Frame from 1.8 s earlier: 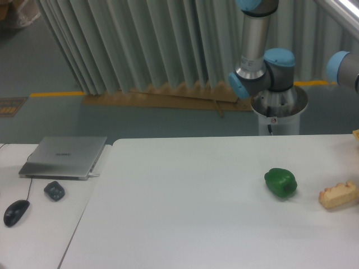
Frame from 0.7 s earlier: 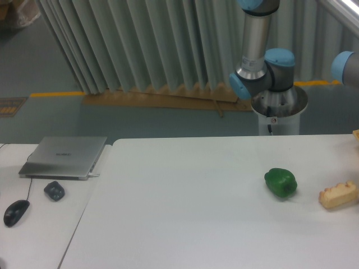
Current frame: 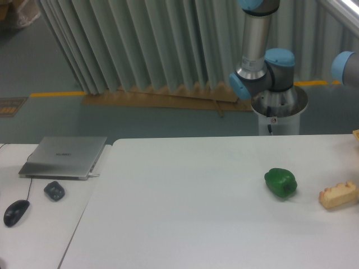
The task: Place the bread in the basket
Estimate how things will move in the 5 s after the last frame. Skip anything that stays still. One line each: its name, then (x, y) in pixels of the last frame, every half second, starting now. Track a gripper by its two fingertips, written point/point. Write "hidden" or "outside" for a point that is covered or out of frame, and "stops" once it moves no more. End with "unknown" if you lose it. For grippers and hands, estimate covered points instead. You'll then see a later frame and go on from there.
gripper: outside outside outside outside (352, 182)/(333, 162) (349, 189)/(331, 168) (348, 198)/(330, 176) (353, 198)/(335, 176) (354, 203)/(336, 181) (350, 200)/(342, 190) (347, 195)/(346, 194)

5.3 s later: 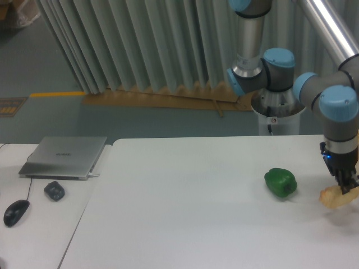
gripper: (344, 191)/(343, 190) outside outside outside outside outside outside outside outside outside outside

